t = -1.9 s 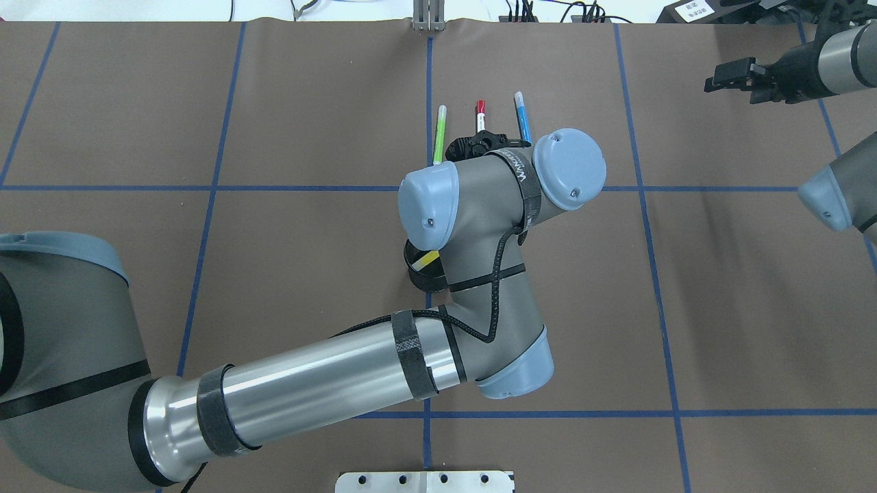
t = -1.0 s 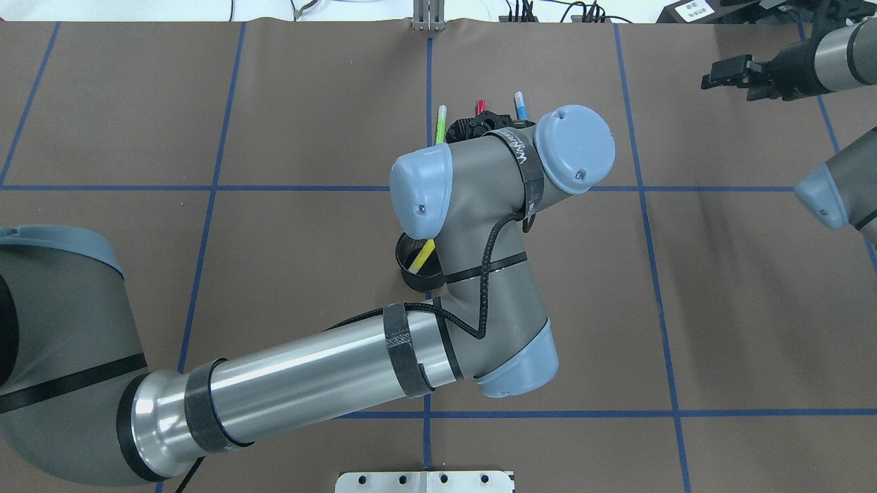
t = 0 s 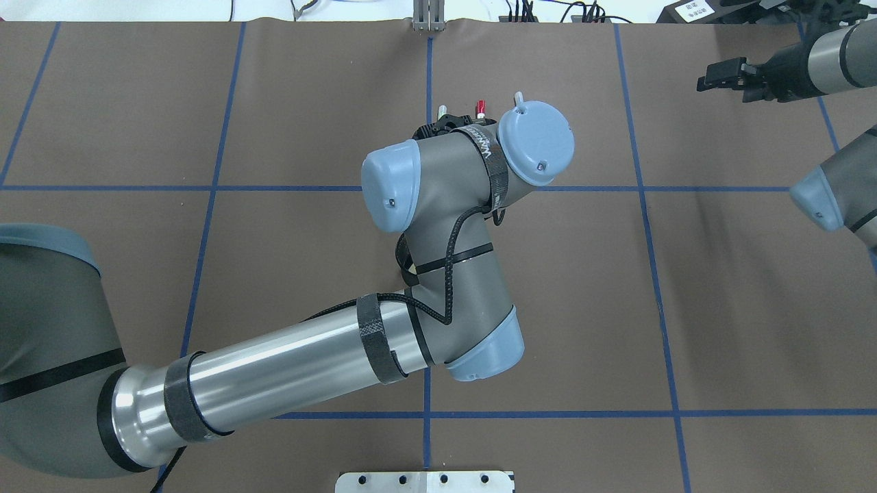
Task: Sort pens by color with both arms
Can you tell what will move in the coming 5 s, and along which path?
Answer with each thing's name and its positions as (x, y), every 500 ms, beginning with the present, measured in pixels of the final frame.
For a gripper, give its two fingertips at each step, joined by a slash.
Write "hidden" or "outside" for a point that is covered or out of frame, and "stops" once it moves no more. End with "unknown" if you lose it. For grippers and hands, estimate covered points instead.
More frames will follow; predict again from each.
yellow marker: (426, 251) (426, 251) (426, 251) (426, 251) (426, 251) (426, 251) (426, 251) (426, 251) (425, 252) hidden (386, 143)
robot's left gripper: (415, 230)/(444, 221) (425, 239)/(450, 224) (430, 235)/(449, 223) (439, 229)/(439, 229) (435, 232)/(445, 226) (426, 239)/(450, 224) (431, 243)/(450, 230) (435, 246)/(452, 235) (439, 242)/(448, 236) (412, 217)/(423, 211) (374, 150)/(386, 145)

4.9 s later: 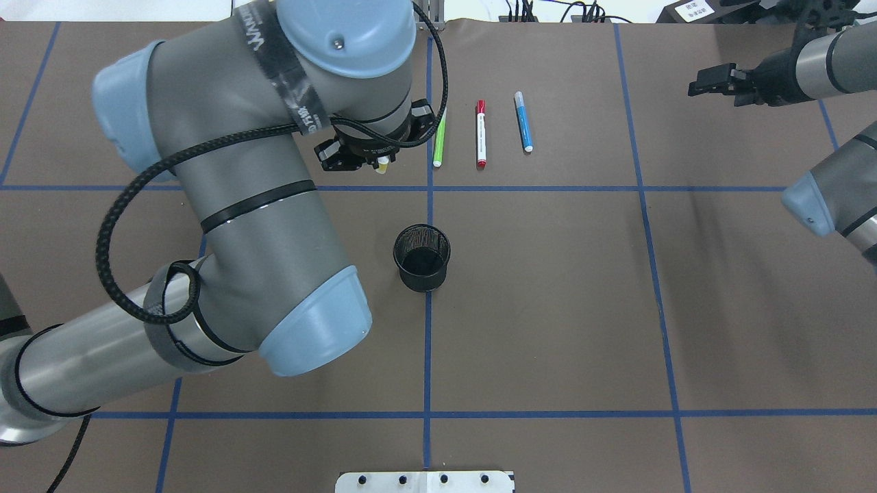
yellow marker: (385, 145) (390, 133) (395, 120) (392, 115) (367, 129) (353, 131) stops
robot's left gripper: (376, 163)/(388, 158) (370, 114)/(381, 109) (382, 105)/(391, 101) (388, 107)/(405, 100) (335, 130)/(385, 122) (211, 124)/(269, 130) (36, 98)/(98, 114) outside outside outside outside
robot's right gripper: (691, 91)/(734, 100) (688, 89)/(731, 98) (681, 91)/(725, 99) (679, 93)/(722, 101) (677, 94)/(721, 101) (681, 93)/(725, 99) (738, 79)/(787, 75) (830, 67)/outside (862, 62)/outside (868, 64)/outside (850, 86)/outside

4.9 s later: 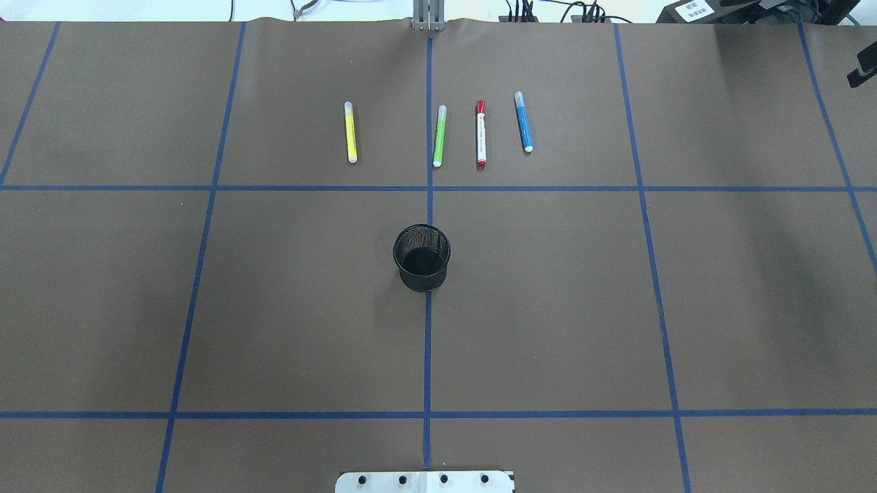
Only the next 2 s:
robot's right gripper: (854, 81)/outside (838, 94)/outside (831, 95)/outside stops

